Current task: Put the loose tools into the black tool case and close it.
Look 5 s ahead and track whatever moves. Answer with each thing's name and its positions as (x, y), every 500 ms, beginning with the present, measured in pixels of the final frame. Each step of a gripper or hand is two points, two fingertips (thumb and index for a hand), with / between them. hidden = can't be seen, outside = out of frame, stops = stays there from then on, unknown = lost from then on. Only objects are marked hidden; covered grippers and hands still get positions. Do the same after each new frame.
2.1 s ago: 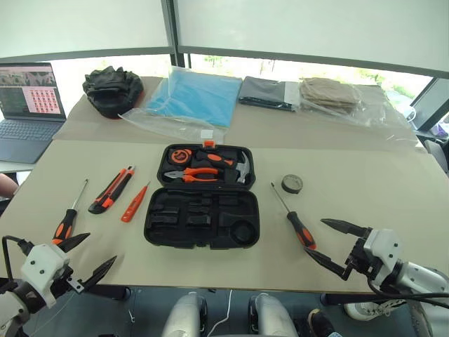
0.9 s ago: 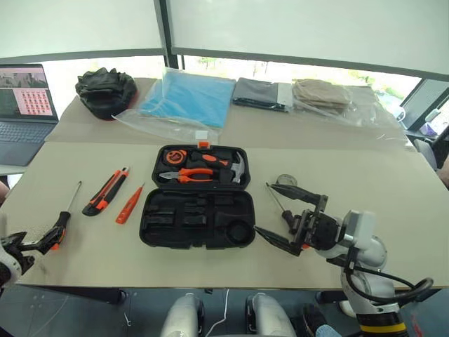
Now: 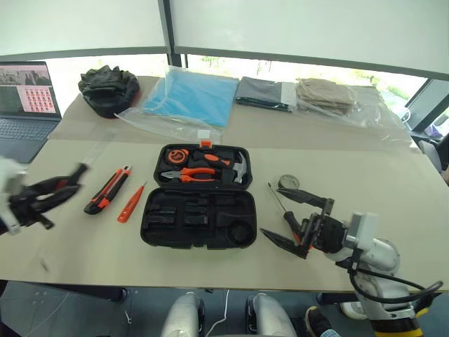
black and orange screwdriver: (76, 176) (142, 189) (171, 195) (184, 197) stops
left gripper: (74, 178)/(80, 186) (135, 188)/(138, 197) (168, 193)/(168, 199) (183, 190)/(183, 198) (187, 180)/(189, 193) (191, 188)/(190, 193) (190, 190)/(189, 195) (152, 195)/(159, 206) (52, 232)/(86, 237) (100, 196)/(127, 209) (150, 195)/(161, 227)
right gripper: (276, 190)/(260, 229) (278, 189)/(263, 225) (276, 188)/(260, 222) (272, 190)/(258, 223) (265, 180)/(253, 214) (258, 178)/(246, 210) (258, 178)/(245, 209) (263, 178)/(250, 212) (259, 177)/(247, 217) (271, 188)/(260, 226) (323, 211)/(303, 241)

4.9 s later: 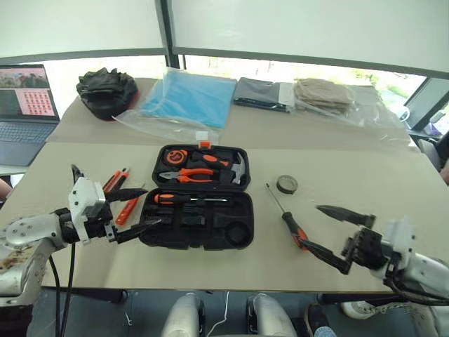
black tool case: (198, 198) (192, 199) (194, 199) (188, 199) (189, 199) (192, 198) (190, 199) (189, 199) (187, 199) (184, 200) (181, 201)
black and orange screwdriver: (184, 199) (178, 200) (180, 200) (174, 201) (175, 200) (177, 200) (176, 201) (175, 201) (173, 202) (170, 203) (167, 204)
black and orange screwdriver: (290, 221) (285, 219) (288, 216) (263, 199) (201, 200) (205, 205) (205, 207) (204, 208) (203, 209) (200, 210) (198, 212)
orange voltage tester pen: (129, 207) (125, 208) (126, 206) (120, 209) (120, 208) (122, 207) (120, 208) (119, 209) (117, 210) (114, 212) (112, 214)
orange and black utility knife: (106, 193) (99, 196) (100, 195) (93, 198) (95, 197) (98, 195) (96, 196) (94, 197) (92, 198) (89, 201) (86, 204)
black tape roll: (287, 185) (280, 182) (283, 183) (277, 180) (278, 180) hidden hidden hidden hidden hidden (269, 181)
left gripper: (148, 190)/(162, 220) (158, 213)/(158, 250) (160, 217)/(161, 256) (149, 206)/(159, 241) (129, 219)/(146, 249) (128, 221)/(147, 251) (129, 222)/(147, 252) (129, 219)/(148, 249) stops
right gripper: (316, 206)/(298, 239) (335, 223)/(312, 243) (295, 216)/(284, 225) (270, 200)/(266, 209) (213, 200)/(215, 210) (213, 201)/(214, 210) (216, 198)/(218, 217) (202, 200)/(203, 208) (197, 202)/(197, 206) (193, 204)/(194, 209) (190, 206)/(191, 211)
human hand: outside (445, 181)/(439, 181) outside (439, 174)/(434, 175) (430, 163)/(432, 170) (432, 168)/(436, 175) (431, 165)/(430, 170) (434, 171)/(440, 181) (431, 170)/(442, 183) (428, 169)/(440, 179) (424, 167)/(438, 175)

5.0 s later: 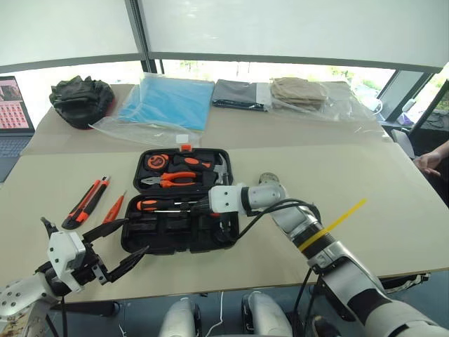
black tool case: (181, 201) (186, 201) (189, 200) (189, 200) (192, 199) stops
black and orange screwdriver: (167, 204) (172, 203) (174, 202) (174, 202) (178, 201) stops
black and orange screwdriver: (198, 212) (204, 211) (207, 210) (207, 210) (210, 210) stops
orange voltage tester pen: (112, 214) (115, 213) (118, 210) (118, 210) (122, 207) (135, 190) (168, 212) (172, 217) (170, 217) (171, 217) (173, 216)
orange and black utility knife: (86, 204) (90, 201) (94, 198) (93, 198) (98, 195) stops
black tape roll: (269, 181) (275, 182) (278, 183) (278, 183) (281, 183) stops
left gripper: (129, 219)/(149, 246) (54, 252)/(84, 264) (42, 249)/(74, 251) (97, 211)/(122, 217) (116, 204)/(132, 207) (130, 188)/(138, 194) (163, 210)/(162, 218) (167, 214)/(164, 222) (167, 212)/(163, 224) (173, 209)/(168, 227) (180, 206)/(173, 230)
right gripper: (190, 206)/(191, 211) (237, 198)/(235, 225) (263, 175)/(255, 211) (259, 160)/(247, 196) (253, 161)/(241, 197) (267, 168)/(255, 206) (267, 184)/(258, 223) (264, 191)/(256, 230) (262, 192)/(255, 231) (259, 192)/(252, 231) (257, 192)/(250, 232)
human hand: (424, 167)/(438, 175) (433, 170)/(444, 176) (433, 172)/(443, 182) (434, 173)/(444, 184) (436, 173)/(445, 183) outside (434, 172)/(441, 180) (435, 175)/(442, 183) outside outside outside

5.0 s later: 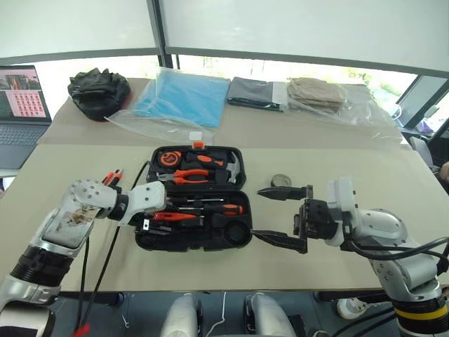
orange and black utility knife: (99, 194) (100, 195) (99, 196) (98, 197) (98, 198) (98, 197) (96, 198) (99, 197) (134, 214) (170, 232) (181, 236)
left gripper: (180, 206)/(173, 230) (179, 204)/(177, 222) (178, 210)/(174, 220) (144, 224)/(148, 229) (61, 251)/(90, 252) (33, 243)/(68, 242) (69, 197)/(96, 202) (96, 194)/(111, 199) (130, 209)/(137, 220) (164, 223)/(163, 241) (176, 221)/(172, 244)
right gripper: (257, 192)/(250, 232) (254, 194)/(247, 233) (251, 194)/(245, 234) (250, 191)/(243, 231) (250, 183)/(240, 222) (247, 179)/(236, 218) (245, 178)/(234, 216) (250, 178)/(238, 214) (257, 193)/(247, 232) (263, 209)/(257, 250) (261, 213)/(256, 255)
human hand: outside outside (446, 187)/(440, 184) (445, 187)/(438, 183) (443, 187)/(436, 182) (442, 188)/(435, 183) (440, 186)/(432, 181) (440, 185)/(432, 179) (441, 185)/(433, 179) (442, 185)/(435, 180) (445, 188)/(438, 182)

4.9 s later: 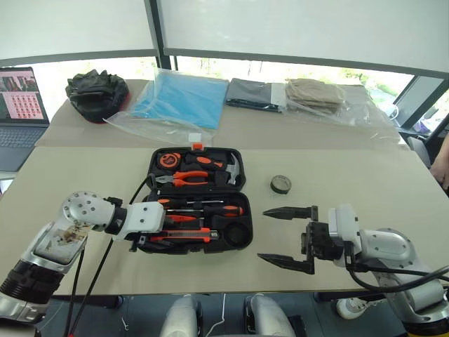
orange voltage tester pen: (174, 218) (175, 222) (176, 224) (177, 224) (178, 223) (177, 224) (175, 225) (171, 228) (171, 228) (175, 226) (177, 227)
orange and black utility knife: (180, 235) (186, 240) (188, 242) (188, 242) (189, 242) (188, 242) (187, 245) (184, 247) (183, 245) (187, 245) (189, 245)
black tape roll: (281, 185) (281, 185) (280, 185) (281, 185) (281, 185) (281, 185) (280, 185) (277, 184) (255, 196) (243, 218) (245, 227)
left gripper: (174, 223)/(170, 246) (184, 210)/(182, 235) (186, 210)/(185, 228) (188, 218)/(187, 231) (190, 226)/(189, 233) (174, 219)/(174, 229) (164, 207)/(168, 231) (160, 203)/(166, 237) (159, 216)/(165, 250) (156, 221)/(162, 257) (154, 222)/(160, 258)
right gripper: (262, 213)/(257, 255) (256, 214)/(251, 256) (256, 210)/(249, 251) (260, 203)/(250, 241) (264, 195)/(251, 231) (280, 187)/(265, 218) (281, 183)/(270, 210) (279, 183)/(273, 201) (254, 202)/(253, 212) (240, 221)/(243, 238) (241, 224)/(252, 252)

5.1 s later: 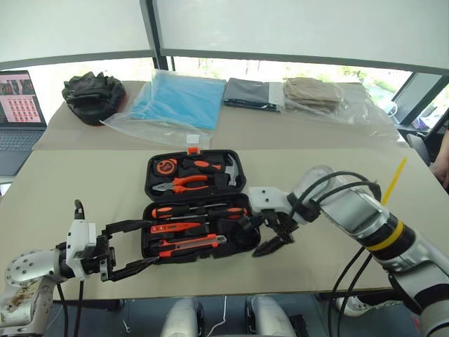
black tool case: (199, 207) (197, 207) (196, 206) (197, 208) (203, 213) (206, 216) (206, 218) (204, 213) (203, 208) (206, 211) (210, 230)
black and orange screwdriver: (182, 210) (181, 211) (180, 211) (180, 211) (188, 215) (189, 217) (188, 220) (188, 216) (187, 212) (189, 210) hidden
black and orange screwdriver: (217, 214) (215, 214) (215, 214) (215, 216) (222, 225) (224, 225) (224, 227) (223, 224) (221, 219) (224, 214) hidden
orange voltage tester pen: (177, 227) (176, 227) (175, 227) (175, 228) (180, 231) (182, 234) (181, 237) (181, 233) (180, 229) (184, 226) hidden
orange and black utility knife: (189, 245) (188, 246) (188, 246) (187, 247) (188, 252) (194, 255) (193, 259) (192, 255) (191, 249) (196, 244) hidden
black tape roll: (245, 229) (243, 233) (241, 234) (241, 237) (245, 252) (250, 250) (250, 253) (249, 249) (248, 243) (253, 234) hidden
left gripper: (154, 223)/(159, 258) (142, 217)/(154, 250) (107, 200)/(124, 209) (144, 198)/(147, 199) (156, 199)/(159, 201) (126, 198)/(142, 205) (159, 192)/(161, 197) (156, 190)/(157, 195) (149, 187)/(151, 191) (145, 194)/(148, 198) (121, 208)/(138, 230)
right gripper: (241, 224)/(253, 255) (246, 227)/(259, 262) (259, 184)/(256, 200) (241, 192)/(242, 195) (250, 204)/(251, 206) (284, 175)/(272, 192) (248, 183)/(247, 187) (250, 185)/(249, 190) (255, 181)/(254, 186) (263, 181)/(260, 187) (286, 202)/(281, 223)

